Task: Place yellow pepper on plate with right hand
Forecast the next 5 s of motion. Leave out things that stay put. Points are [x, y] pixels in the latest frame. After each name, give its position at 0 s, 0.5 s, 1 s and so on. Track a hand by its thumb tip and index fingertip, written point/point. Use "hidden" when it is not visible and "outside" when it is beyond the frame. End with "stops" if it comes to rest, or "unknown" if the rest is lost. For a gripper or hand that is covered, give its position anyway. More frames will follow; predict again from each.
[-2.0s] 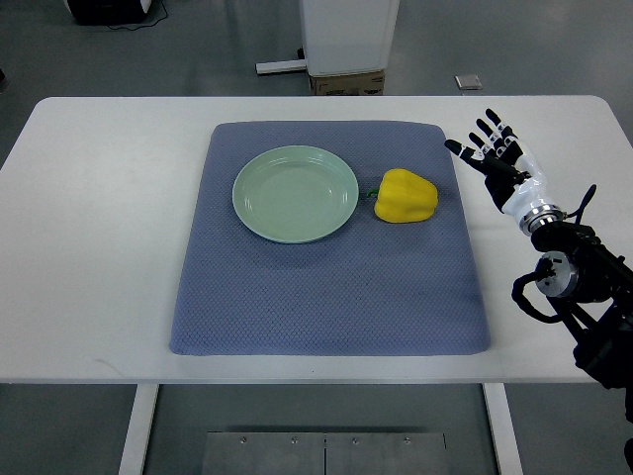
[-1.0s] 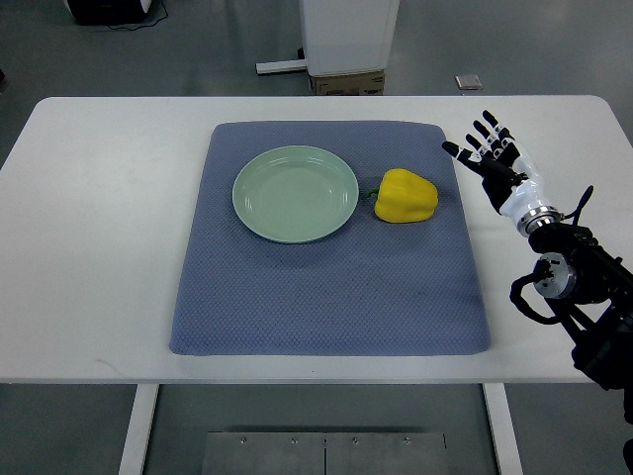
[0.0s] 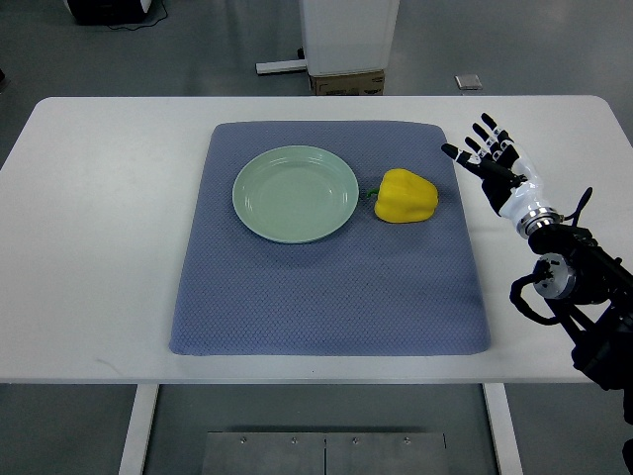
yellow bell pepper: [405, 196] [405, 196] [405, 196] [405, 196] [405, 196] [405, 196] [405, 196] [405, 196] [405, 196] [403, 195] [390, 187]
black and white robot hand: [442, 146]/[466, 138] [443, 143]/[468, 133] [444, 141]/[470, 129] [435, 146]/[463, 126] [419, 152]/[449, 125] [391, 180]/[416, 124] [382, 205]/[388, 132] [381, 220]/[379, 140] [388, 224]/[384, 148] [389, 221]/[378, 167] [374, 209]/[366, 160]

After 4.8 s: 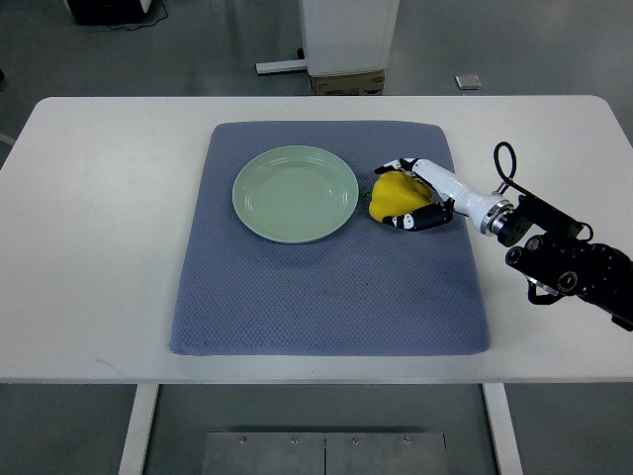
yellow bell pepper: [399, 198] [379, 172] [344, 159] [313, 165] [312, 172] [312, 187] [319, 201] stops
black and white robot hand: [383, 220]/[375, 171] [362, 195]/[354, 144] [328, 183]/[319, 130] [296, 189]/[286, 136] [295, 195]/[285, 144] [295, 210]/[285, 160] [302, 228]/[296, 153] [290, 229]/[282, 145] [319, 182]/[333, 112] [364, 153]/[394, 112] [406, 134]/[446, 118]

